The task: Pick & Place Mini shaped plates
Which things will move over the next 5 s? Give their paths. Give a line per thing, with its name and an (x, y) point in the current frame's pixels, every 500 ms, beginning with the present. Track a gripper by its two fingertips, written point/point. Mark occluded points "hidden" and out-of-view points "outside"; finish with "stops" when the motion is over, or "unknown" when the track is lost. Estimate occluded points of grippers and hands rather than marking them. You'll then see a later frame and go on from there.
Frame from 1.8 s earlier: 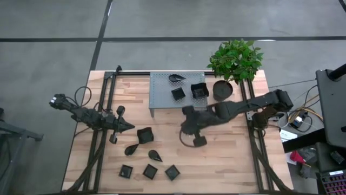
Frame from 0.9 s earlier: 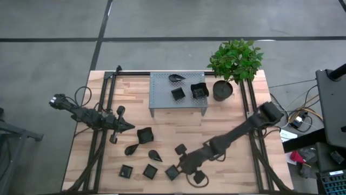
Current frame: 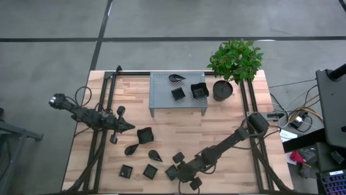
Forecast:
small black square plate: (172, 173) (172, 172) (173, 154) (173, 136) (175, 121) (177, 107) (178, 92) stops
robot's right gripper: (178, 178)/(176, 175) (177, 177)/(176, 175) (176, 172)/(176, 172) (177, 143)/(177, 143) (179, 109)/(179, 109) (182, 96)/(182, 96) (182, 96)/(182, 96) (182, 96)/(182, 94) (182, 95)/(181, 93) (185, 88)/(185, 88) (186, 90)/(186, 90)

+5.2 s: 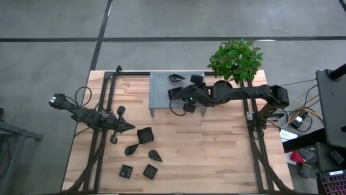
robot's right gripper: (185, 90)/(185, 90) (183, 90)/(183, 90) (180, 93)/(180, 93) (177, 100)/(177, 100) (175, 103)/(175, 99) (177, 101)/(177, 97) (176, 100)/(176, 97) (175, 97)/(175, 97) (174, 98)/(174, 98) (174, 98)/(174, 97) (176, 99)/(176, 95)

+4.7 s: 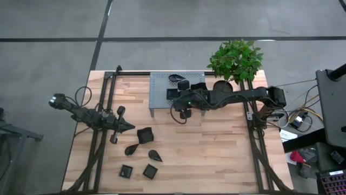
robot's left gripper: (135, 127)/(135, 127) (135, 127)/(135, 127) (135, 127)/(135, 127) (135, 127)/(135, 127) (135, 127)/(135, 127) (135, 127)/(135, 127) (135, 127)/(135, 127) (135, 127)/(135, 127) (135, 127)/(135, 127) (135, 124)/(135, 124) (123, 108)/(123, 108)
robot's right gripper: (173, 99)/(173, 96) (177, 106)/(177, 104) (186, 119)/(186, 119) (200, 136)/(200, 136) (215, 132)/(215, 132) (220, 125)/(220, 125) (223, 118)/(223, 118) (223, 122)/(223, 122) stops

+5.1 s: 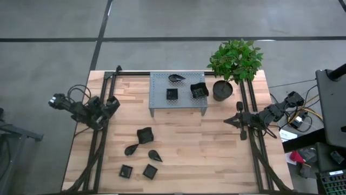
black wavy square dish: (145, 135) (145, 135) (145, 135) (145, 135) (145, 135) (145, 135) (145, 135) (149, 133) (162, 117) (173, 99) (179, 89)
robot's left gripper: (121, 105)/(121, 105) (138, 112)/(138, 112) (147, 127)/(147, 127) (148, 139)/(148, 139) (149, 143)/(149, 143) (149, 143)/(150, 147) (149, 142)/(150, 145) (151, 140)/(151, 140) (165, 125)/(165, 125) (174, 102)/(174, 102) (178, 95)/(178, 95)

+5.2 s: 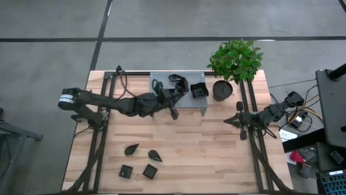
black wavy square dish: (182, 87) (193, 82) (197, 83) (197, 86) (198, 90) stops
robot's left gripper: (182, 92)/(182, 92) (195, 88)/(195, 88) (198, 88)/(198, 88) (198, 91)/(198, 91) (197, 90)/(199, 93) (195, 98)/(197, 102) (180, 120)/(181, 124) (172, 136)/(172, 140) (159, 154)/(160, 158) (157, 160)/(157, 164) (155, 159)/(155, 162)

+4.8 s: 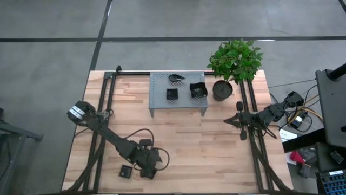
black teardrop dish: (155, 155) (155, 155) (155, 155) (155, 154) (155, 154) (158, 151) (165, 134) (173, 107) (177, 84) (176, 76) (175, 73)
robot's left gripper: (155, 160)/(155, 163) (156, 157)/(156, 161) (156, 157)/(156, 161) (157, 157)/(157, 160) (157, 158)/(157, 159) (159, 157)/(159, 157) (165, 141)/(165, 141) (174, 107)/(174, 107) (177, 85)/(177, 85) (177, 72)/(177, 72) (176, 75)/(176, 75)

